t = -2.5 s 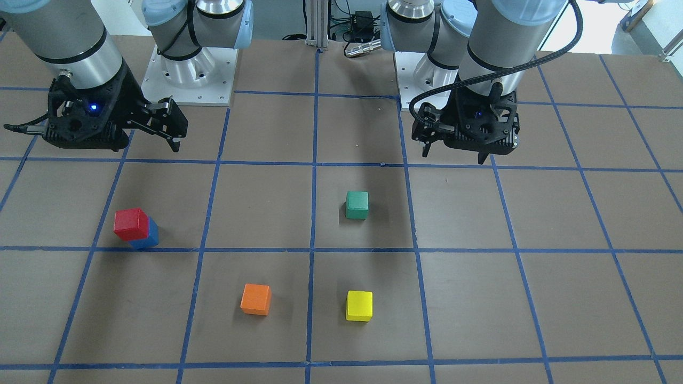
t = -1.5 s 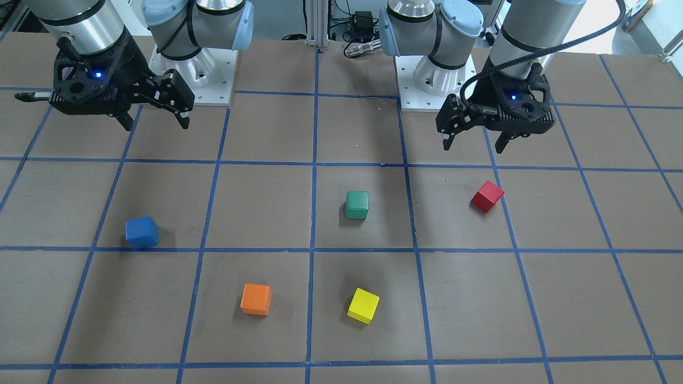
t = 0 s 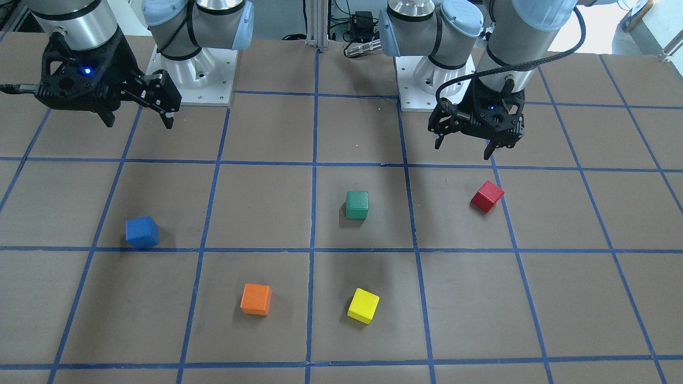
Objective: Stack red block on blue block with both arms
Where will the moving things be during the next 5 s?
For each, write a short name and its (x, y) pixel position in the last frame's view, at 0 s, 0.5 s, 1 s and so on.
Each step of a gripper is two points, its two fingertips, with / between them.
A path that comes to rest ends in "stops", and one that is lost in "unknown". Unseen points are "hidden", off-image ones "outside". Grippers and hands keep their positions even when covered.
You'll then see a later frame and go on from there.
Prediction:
red block: (488, 196) (488, 196) (488, 196) (488, 196) (488, 196) (488, 196) (486, 196) (475, 201) (453, 213) (403, 234) (343, 255)
robot's left gripper: (483, 158)/(438, 148) (480, 173)/(440, 160) (497, 177)/(460, 161) (503, 188)/(468, 174) (506, 193)/(472, 180) (501, 198)/(467, 185) (496, 200)/(469, 189) (494, 202)/(474, 195) (463, 216)/(441, 210) (417, 236)/(392, 233) (352, 254)/(328, 254)

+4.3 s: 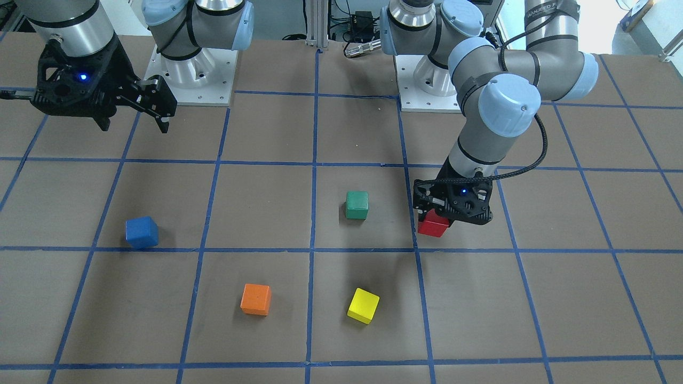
red block: (434, 223) (368, 246) (338, 256) (328, 259) (318, 261) stops
robot's left gripper: (446, 224)/(422, 219) (378, 248)/(354, 247) (333, 255)/(308, 255) (330, 259)/(301, 260) (351, 262)/(307, 259) (421, 238)/(374, 227) (505, 174)/(451, 167) (523, 153)/(469, 147) (515, 154)/(462, 150) (506, 151)/(453, 148) (505, 151)/(452, 147)
robot's right gripper: (165, 130)/(110, 127) (164, 132)/(109, 130) (164, 138)/(110, 135) (165, 145)/(112, 142) (166, 154)/(113, 151) (184, 182)/(130, 183) (257, 223)/(206, 231) (308, 250)/(263, 260) (331, 254)/(291, 265) (338, 253)/(300, 262) (336, 255)/(306, 262)

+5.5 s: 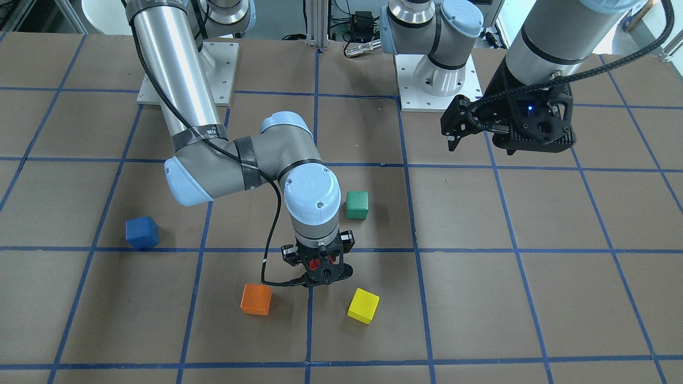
red block: (317, 261) (249, 247) (181, 232) (130, 221) (127, 223) (124, 226) (126, 225) stops
robot's left gripper: (505, 151)/(452, 147) (505, 152)/(452, 149) (505, 156)/(452, 153) (505, 159)/(452, 155) (505, 161)/(452, 158) stops
robot's right gripper: (330, 256)/(307, 262) (276, 239)/(249, 241) (189, 220)/(159, 221) (137, 213)/(108, 218) (124, 219)/(96, 226) (135, 221)/(109, 227) (139, 219)/(114, 226) (142, 218)/(116, 225) stops

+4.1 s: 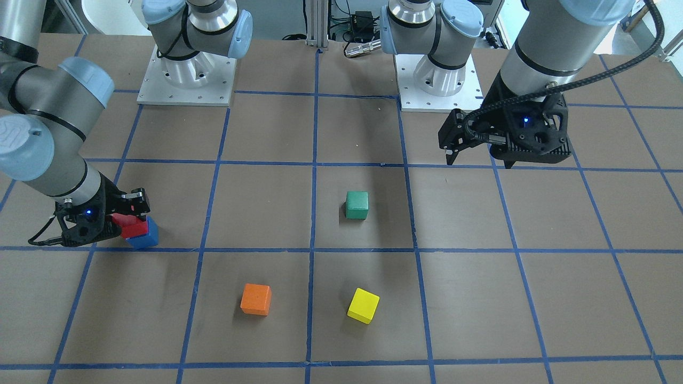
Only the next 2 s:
robot's right gripper: (143, 218)/(117, 224) (143, 217)/(117, 224) (145, 215)/(108, 224) (137, 203)/(90, 210) (153, 177)/(100, 179)

